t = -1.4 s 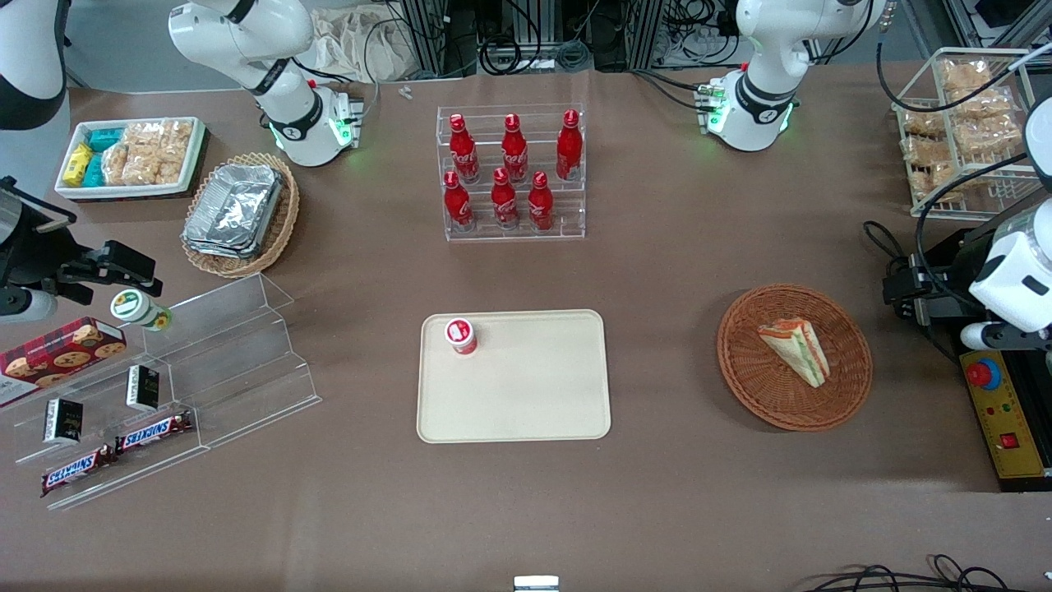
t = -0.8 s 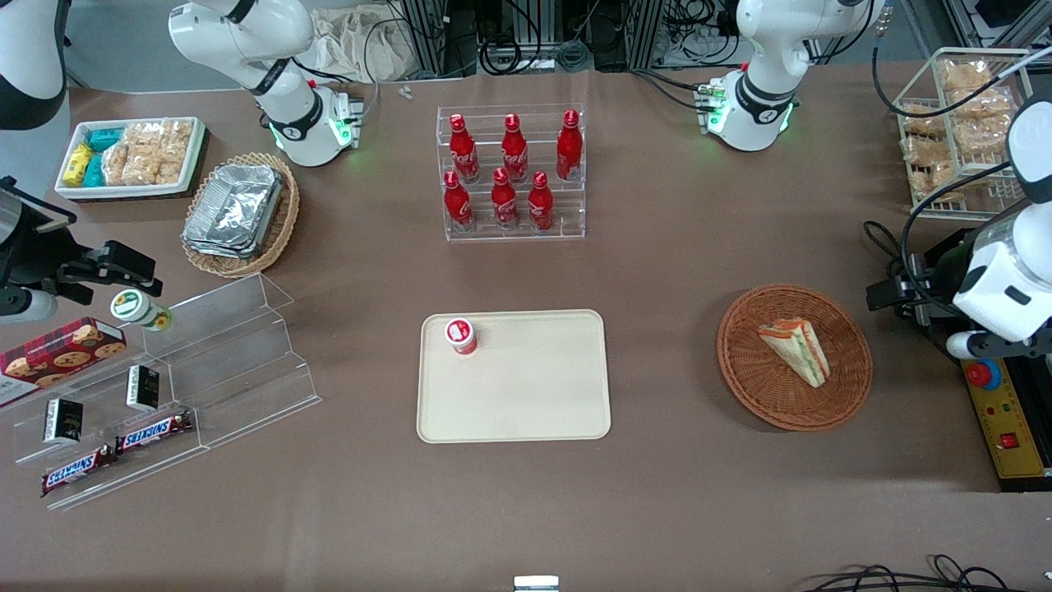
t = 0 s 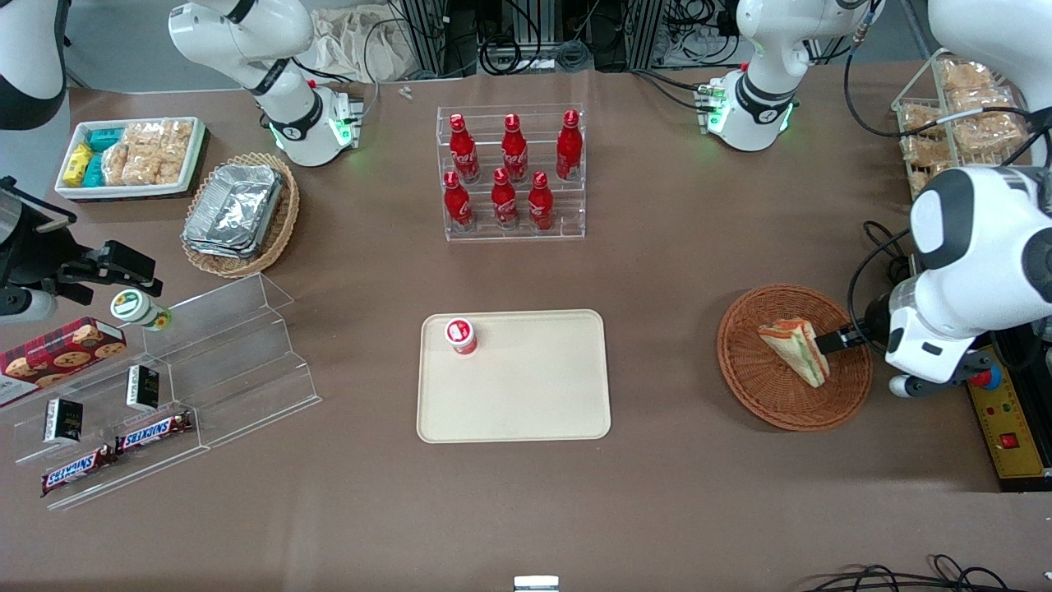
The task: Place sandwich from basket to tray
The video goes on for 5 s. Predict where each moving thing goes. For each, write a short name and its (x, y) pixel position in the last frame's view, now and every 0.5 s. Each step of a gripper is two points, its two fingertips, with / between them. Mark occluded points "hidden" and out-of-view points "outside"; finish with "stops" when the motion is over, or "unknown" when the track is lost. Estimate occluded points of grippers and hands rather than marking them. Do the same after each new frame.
wrapped triangular sandwich: (796, 350) (796, 350) (796, 350) (796, 350) (798, 356) (789, 364) (750, 362) (711, 360) hidden hidden hidden
gripper: (822, 347)/(869, 328) (802, 360)/(839, 335) (786, 355)/(821, 331) (781, 357)/(814, 334) (786, 356)/(800, 344) (805, 366)/(812, 358) (852, 347)/(860, 340) (753, 341)/(762, 337) (620, 362)/(629, 360) (579, 346)/(588, 346) (574, 341)/(583, 341)

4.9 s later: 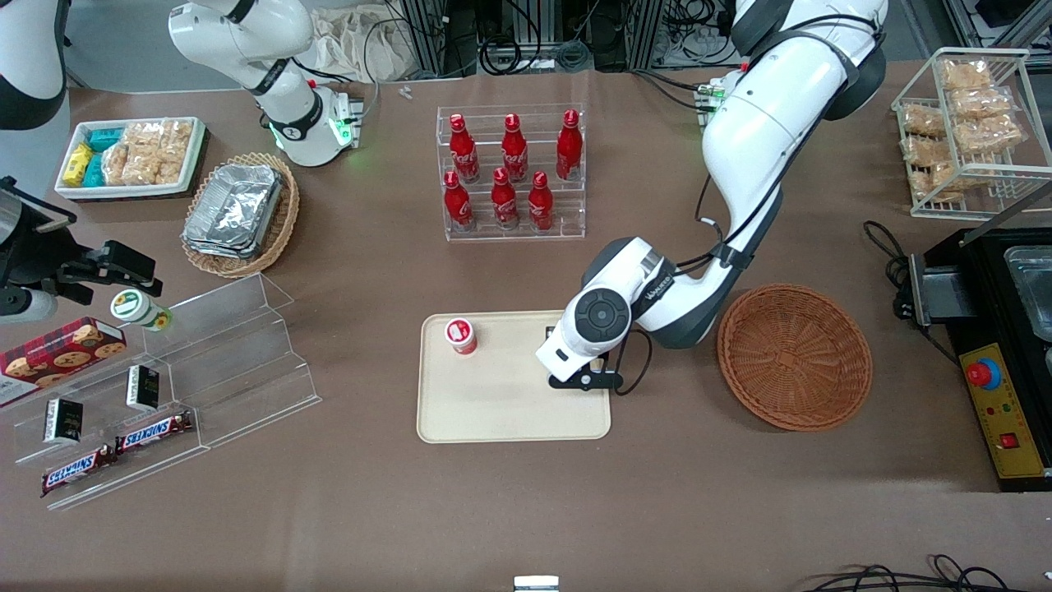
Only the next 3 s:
gripper: (574, 341)/(582, 341) (565, 341)/(593, 340) (566, 352)/(611, 350) (651, 360)/(702, 349) (753, 337)/(809, 327) (814, 306)/(873, 301) unknown

